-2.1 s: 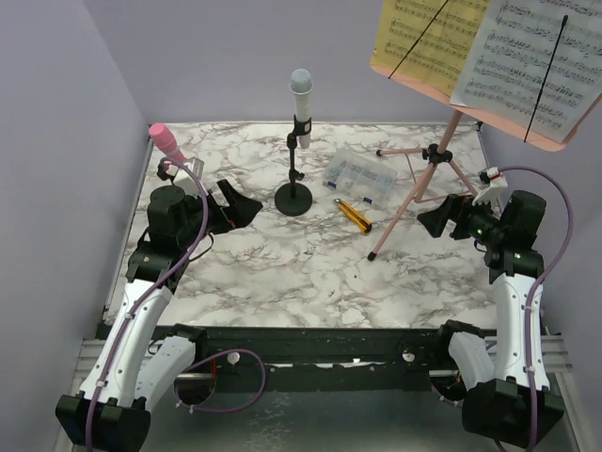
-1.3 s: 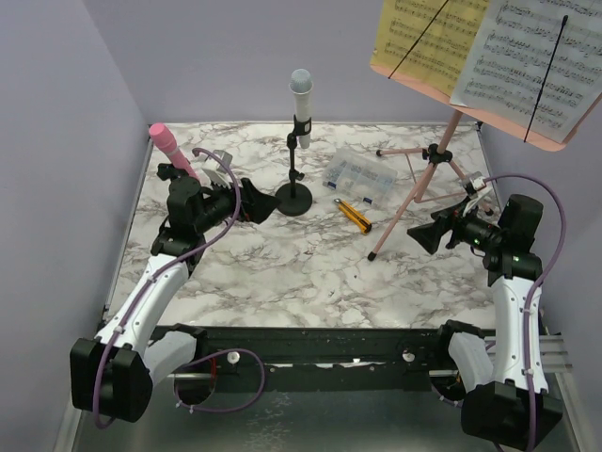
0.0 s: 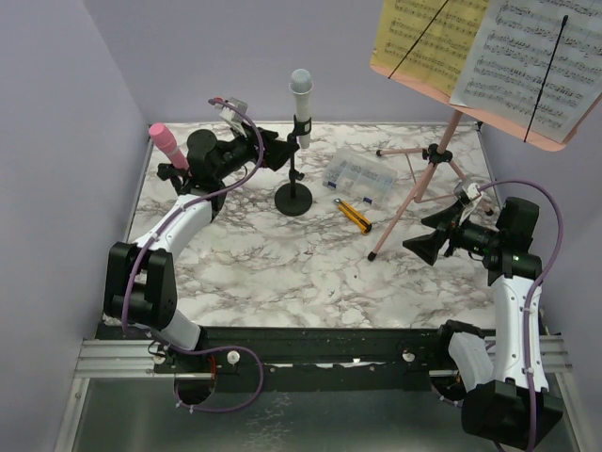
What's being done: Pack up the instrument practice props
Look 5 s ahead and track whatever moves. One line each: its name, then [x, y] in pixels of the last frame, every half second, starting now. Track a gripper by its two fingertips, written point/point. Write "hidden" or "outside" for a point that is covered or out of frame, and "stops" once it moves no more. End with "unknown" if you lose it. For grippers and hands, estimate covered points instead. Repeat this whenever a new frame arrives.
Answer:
white microphone: [302, 105] [302, 105] [304, 106] [306, 106] [307, 113] [318, 139] [336, 176] [341, 191] stops
black microphone stand: [294, 176] [294, 176] [294, 176] [294, 176] [297, 184] [306, 209] [320, 244] [324, 254] stops
robot's left gripper: [278, 134]/[298, 144] [286, 132]/[307, 141] [295, 135]/[312, 145] [297, 137]/[304, 141] [300, 140]/[304, 143] [308, 167]/[311, 170] [326, 206]/[329, 210] [334, 220]/[336, 226] stops
robot's right gripper: [404, 241]/[421, 221] [404, 241]/[421, 221] [404, 241]/[421, 221] [404, 241]/[421, 221] [404, 241]/[421, 221] [404, 241]/[421, 221] [404, 241]/[421, 221] [403, 250]/[418, 224] [407, 244]/[414, 209] [391, 242]/[389, 203] [361, 234]/[350, 196]

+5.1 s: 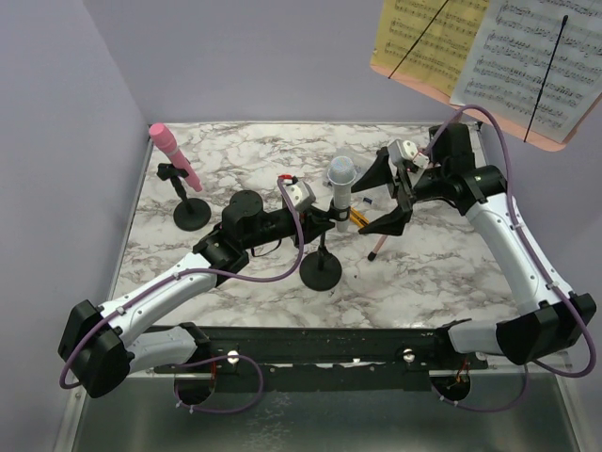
white microphone: [341, 190] [342, 190] [344, 192] [347, 191] [353, 187] [357, 182] [360, 170] [370, 152] [381, 162] [392, 172] [398, 188]
black microphone stand: [324, 254] [324, 254] [326, 255] [326, 257] [317, 258] [307, 261] [312, 256] [324, 248] [324, 246] stops
robot's left gripper: [333, 218]/[335, 223] [333, 218]/[336, 223] [334, 217]/[337, 222] [335, 219]/[338, 224] [333, 216]/[336, 221] [329, 213]/[333, 218] [325, 212]/[329, 217] [323, 214]/[327, 219] [323, 214]/[327, 219] [324, 210]/[328, 214] [324, 203]/[328, 208]
robot's right gripper: [358, 231]/[348, 193] [343, 227]/[331, 193] [338, 214]/[331, 193] [337, 206]/[334, 193] [349, 200]/[348, 188] [349, 192]/[350, 182] [349, 183]/[350, 174] [363, 158]/[363, 146] [371, 167]/[371, 153] [382, 181]/[382, 166] [389, 196]/[391, 182]

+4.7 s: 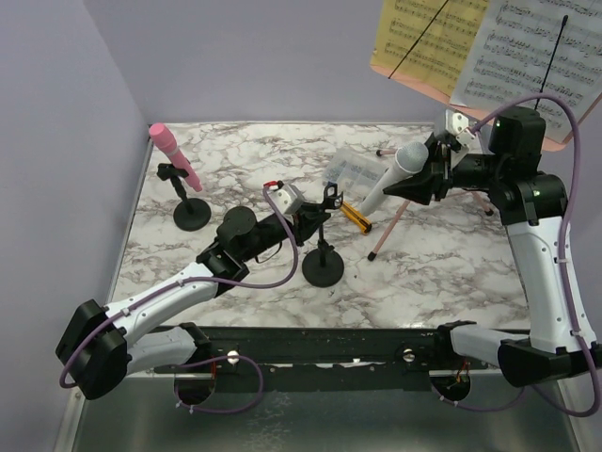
white microphone: [396, 176] [399, 196] [401, 207] [396, 224] [392, 236] [390, 240] [389, 245] [388, 246] [388, 246] [385, 245] [374, 247]
robot's left gripper: [325, 207]/[329, 212] [326, 202]/[330, 206] [313, 198]/[334, 219] [311, 209]/[331, 233] [339, 257]/[352, 283] [354, 267]/[374, 293] [366, 266]/[386, 287] [372, 270]/[386, 284] [378, 276]/[384, 283] [377, 275]/[383, 282] [367, 274]/[373, 283]
robot's right gripper: [384, 187]/[386, 173] [391, 206]/[393, 192] [390, 217]/[391, 204] [387, 231]/[386, 219] [382, 249]/[380, 238] [379, 256]/[377, 246] [379, 258]/[377, 247] [379, 258]/[377, 247] [379, 259]/[377, 250] [381, 268]/[375, 243] [381, 274]/[374, 243]

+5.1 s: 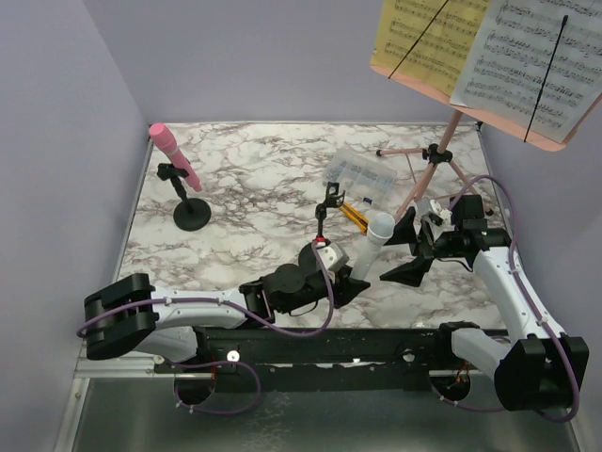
white microphone: [372, 248] [356, 252] [332, 244] [306, 212] [282, 192] [263, 170] [262, 159] [254, 155] [243, 162] [232, 169] [223, 174]
robot's left gripper: [364, 275]/[369, 283] [346, 279]/[351, 289] [317, 265]/[323, 275] [298, 235]/[306, 241] [272, 214]/[281, 215] [270, 200]/[279, 199] [267, 190]/[276, 188] [253, 185]/[261, 183] [235, 189]/[243, 187] [225, 187]/[240, 183] [225, 188]/[241, 183]

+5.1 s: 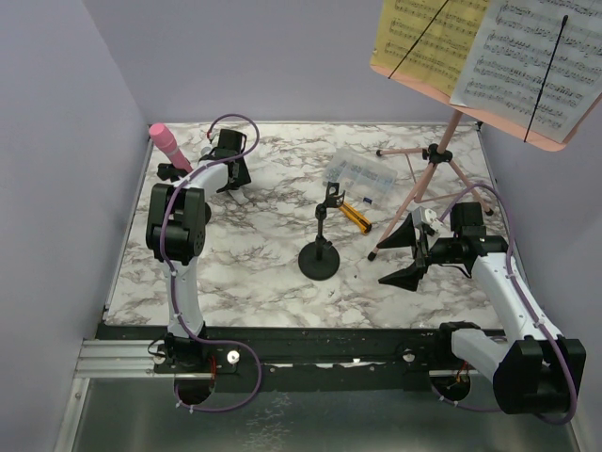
robot's left gripper: [225, 188]/[241, 183] [236, 178]/[257, 175] [263, 179]/[290, 183] [270, 191]/[295, 199] [280, 212]/[296, 227] [312, 224]/[324, 248] [316, 220]/[329, 244] [320, 215]/[331, 235] [326, 219]/[332, 231] [328, 221]/[330, 223] [338, 226]/[340, 228]

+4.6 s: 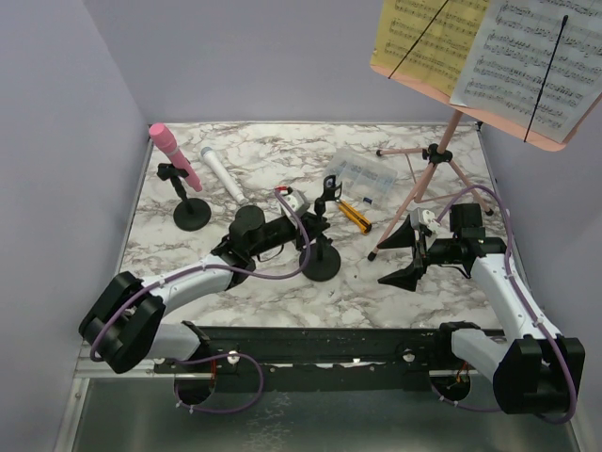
black microphone stand: [322, 239] [331, 241] [341, 243] [348, 246] [351, 247] [355, 249] [357, 250] stops
robot's left gripper: [329, 221]/[330, 223] [338, 226]/[340, 228] [344, 223]/[346, 224] [355, 227]/[358, 228] [358, 228]/[360, 229] [360, 230]/[362, 231] stops
robot's right gripper: [379, 279]/[378, 247] [379, 271]/[374, 245] [374, 258]/[369, 247] [365, 251]/[363, 249] [363, 249]/[363, 248] [363, 247]/[363, 247] [363, 248]/[363, 248] [365, 251]/[365, 249] [366, 252]/[366, 250] [367, 252]/[367, 249] [369, 261]/[368, 251]

